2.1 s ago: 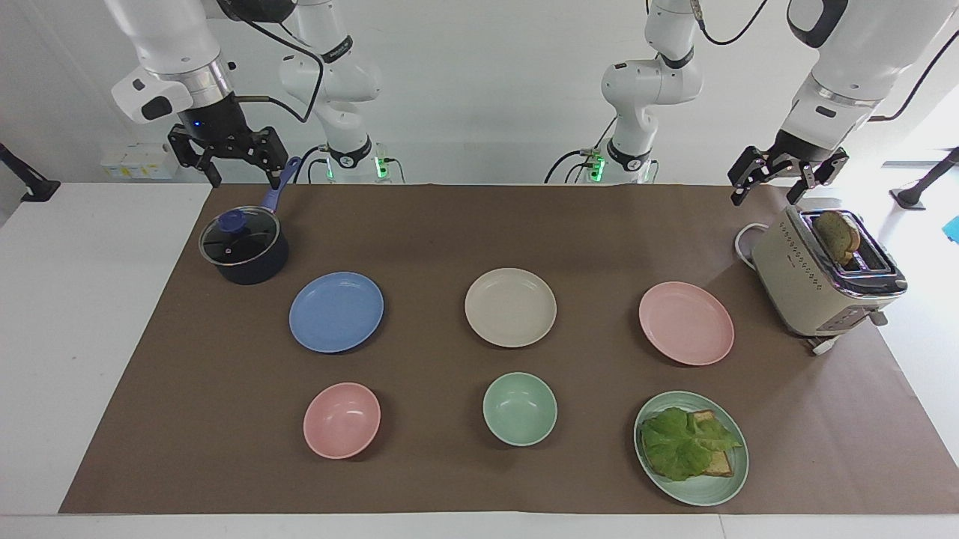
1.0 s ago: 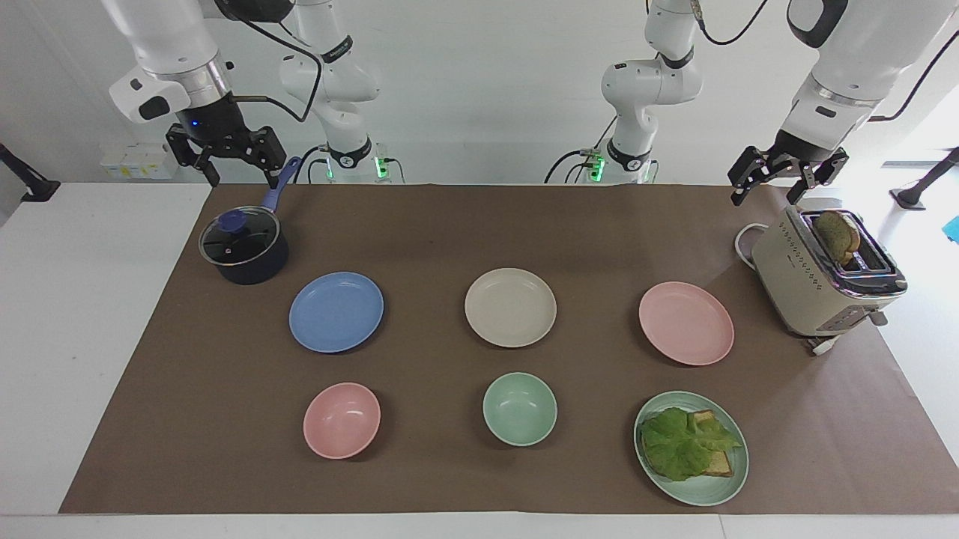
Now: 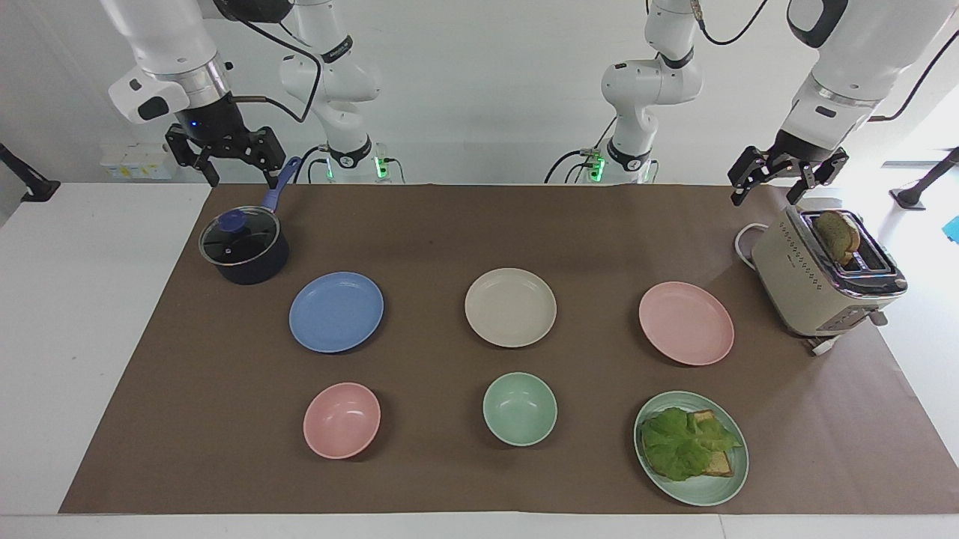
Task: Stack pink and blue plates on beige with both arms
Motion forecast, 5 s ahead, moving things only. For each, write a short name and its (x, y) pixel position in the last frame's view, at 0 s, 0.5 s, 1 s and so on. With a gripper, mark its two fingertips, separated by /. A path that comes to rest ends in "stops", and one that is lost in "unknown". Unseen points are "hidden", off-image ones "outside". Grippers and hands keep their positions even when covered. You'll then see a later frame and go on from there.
pink plate: (686, 323) (686, 323) (686, 323) (686, 323) (686, 323) (686, 323) (686, 323) (682, 319) (666, 287) (609, 266) (539, 281)
robot's left gripper: (739, 201)/(791, 199) (739, 201)/(791, 199) (739, 201)/(791, 199) (736, 200)/(788, 198) (733, 255)/(780, 251) (720, 306)/(759, 299) (708, 314)/(739, 303) (718, 306)/(721, 305) (723, 267)/(724, 266) (650, 250)/(652, 250) (578, 273)/(580, 273)

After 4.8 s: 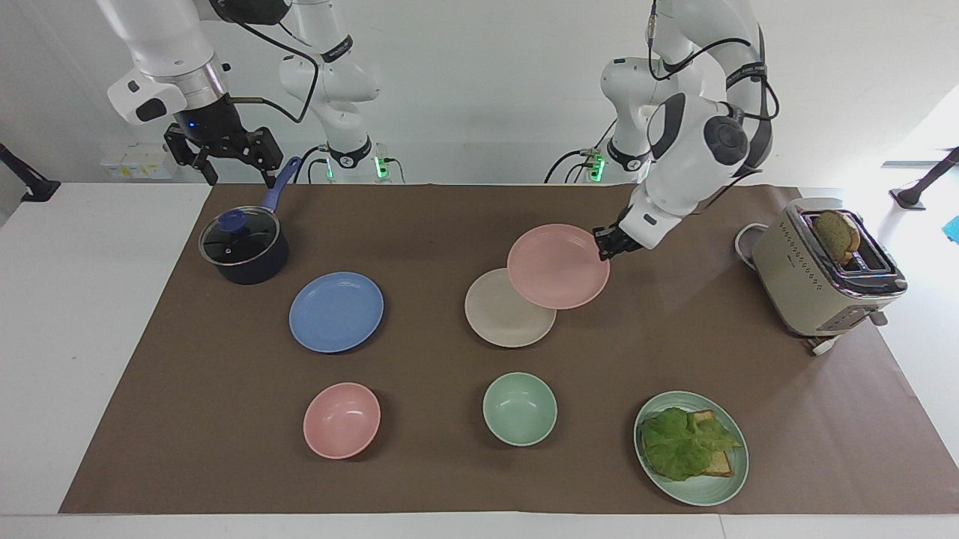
pink plate: (559, 266) (519, 296) (512, 305) stops
robot's left gripper: (603, 259)/(605, 259) (560, 288)/(562, 288) (550, 288)/(563, 287) (577, 275)/(614, 270) (698, 239)/(744, 235) (730, 217)/(781, 217) stops
robot's right gripper: (215, 181)/(269, 184) (215, 181)/(269, 184) (214, 181)/(268, 183) (207, 180)/(261, 183) (207, 212)/(258, 216) (234, 265)/(279, 267) (248, 292)/(290, 294) (264, 308)/(305, 308) (274, 318)/(311, 314) (292, 319)/(306, 317) (298, 317)/(300, 317)

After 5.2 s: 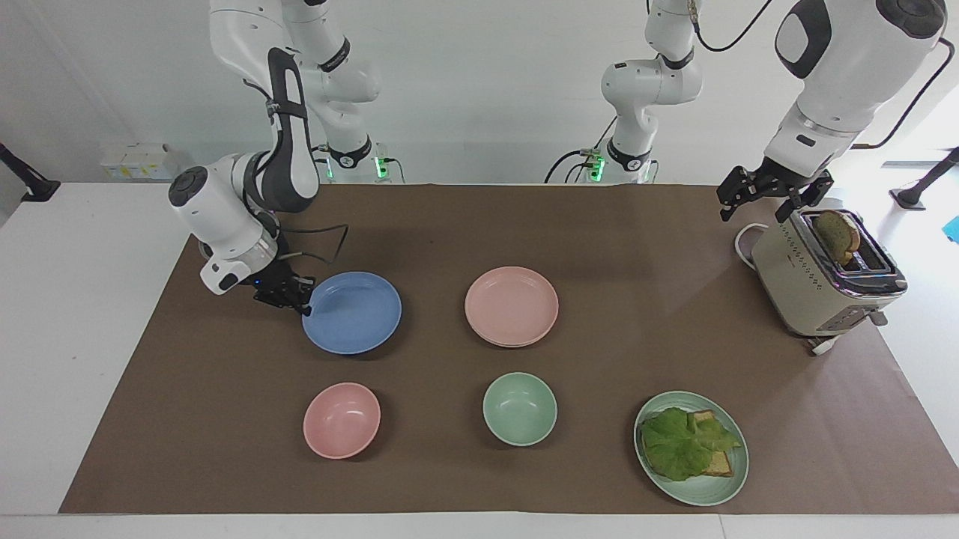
blue plate: (352, 313) (406, 298) (480, 285) (514, 292) (514, 298) stops
robot's right gripper: (308, 312)/(310, 312) (356, 304)/(358, 304) (432, 287)/(434, 287) (468, 293)/(470, 293) (470, 299)/(471, 299) (465, 300)/(470, 300) (416, 304)/(451, 301) (291, 267)/(336, 271) (208, 216)/(258, 223) (217, 181)/(270, 187) (235, 187)/(288, 192)

